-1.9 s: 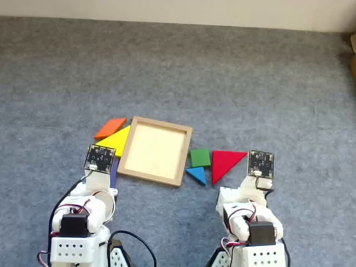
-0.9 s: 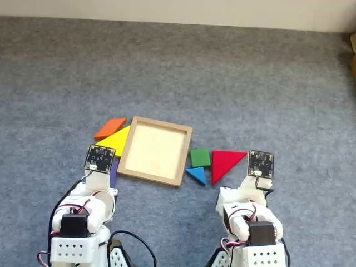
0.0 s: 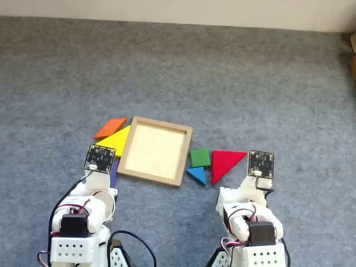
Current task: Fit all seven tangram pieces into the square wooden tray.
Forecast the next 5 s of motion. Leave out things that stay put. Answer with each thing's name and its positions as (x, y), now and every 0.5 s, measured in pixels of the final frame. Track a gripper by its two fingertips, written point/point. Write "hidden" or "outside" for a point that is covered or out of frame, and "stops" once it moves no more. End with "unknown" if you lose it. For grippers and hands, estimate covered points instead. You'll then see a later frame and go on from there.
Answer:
right gripper: (236, 189)/(239, 189) (236, 189)/(239, 189) (238, 188)/(241, 188) (249, 177)/(253, 177) (255, 147)/(260, 146) (234, 139)/(243, 138) (217, 134)/(230, 134) (215, 142)/(230, 146) (213, 149)/(231, 158) (215, 154)/(233, 166) (219, 154)/(235, 166)

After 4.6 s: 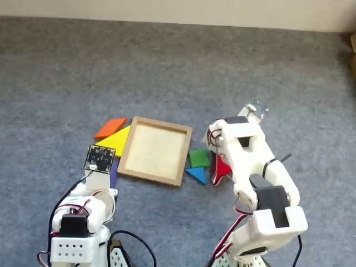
large red triangle: (226, 165) (228, 164) (229, 164) (230, 164) (228, 173) (226, 180) (226, 180) (226, 180) (226, 179) stops
right gripper: (216, 155)/(234, 166) (219, 154)/(236, 166) (220, 154)/(236, 166) (224, 154)/(240, 166) (231, 153)/(243, 162) (233, 156)/(243, 161) (225, 164)/(238, 165) (218, 172)/(235, 170) (214, 178)/(235, 174) (214, 177)/(234, 173) (215, 176)/(233, 171)

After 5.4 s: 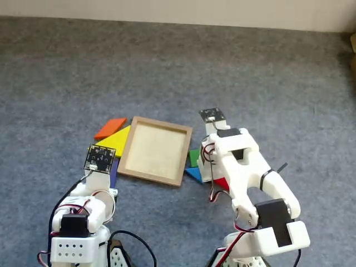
large red triangle: (225, 176) (227, 171) (228, 165) (219, 160) (192, 153) (176, 149) (175, 151) (174, 152) (172, 154) stops
right gripper: (215, 175)/(232, 170) (216, 170)/(233, 165) (218, 164)/(235, 160) (208, 159)/(225, 154) (182, 152)/(198, 148) (165, 147)/(182, 144) (165, 146)/(182, 145) (164, 145)/(182, 147) (162, 147)/(180, 149) (162, 146)/(181, 147) (165, 144)/(183, 145)

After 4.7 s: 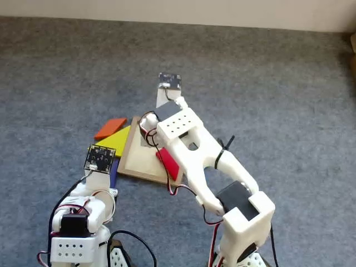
right gripper: (163, 145)/(182, 145) (167, 144)/(184, 146) (171, 143)/(186, 146) (178, 150)/(192, 149) (187, 165)/(200, 160) (190, 174)/(204, 167) (190, 176)/(203, 168) stops

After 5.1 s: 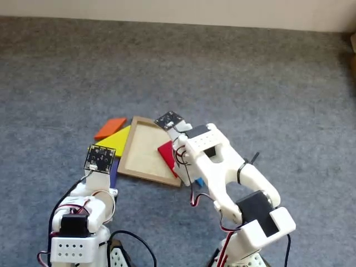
small blue triangle: (197, 176) (196, 177) hidden hidden hidden (163, 171) stops
left gripper: (100, 188)/(103, 188) (100, 188)/(103, 188) (100, 188)/(103, 188) (90, 188)/(93, 188) stops
right gripper: (191, 177)/(201, 170) (191, 178)/(201, 171) (194, 171)/(204, 164) (172, 166)/(182, 158) (161, 173)/(169, 164) (161, 175)/(169, 166) (161, 174)/(169, 166) (160, 175)/(168, 166) (159, 176)/(168, 166) (169, 172)/(180, 162) (183, 164)/(195, 154)

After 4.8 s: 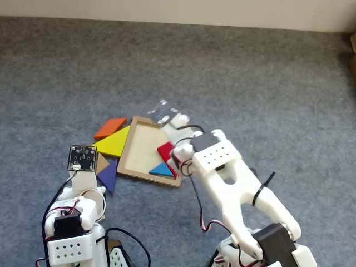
green square: hidden hidden (201, 152) (202, 151) hidden (165, 150) (149, 157) hidden hidden hidden (152, 160)
left gripper: (88, 188)/(91, 188) (88, 188)/(91, 188) (88, 188)/(91, 188) (88, 188)/(91, 188) (88, 188)/(91, 188) (88, 188)/(91, 188) (84, 189)/(87, 188) (81, 189)/(85, 189) stops
right gripper: (181, 165)/(192, 156) (186, 162)/(200, 150) (191, 159)/(208, 145) (194, 157)/(210, 146) (197, 147)/(214, 137) (166, 154)/(180, 142) (143, 163)/(156, 151) (140, 166)/(154, 153) (141, 166)/(155, 154) (142, 167)/(157, 154) (150, 168)/(165, 155)

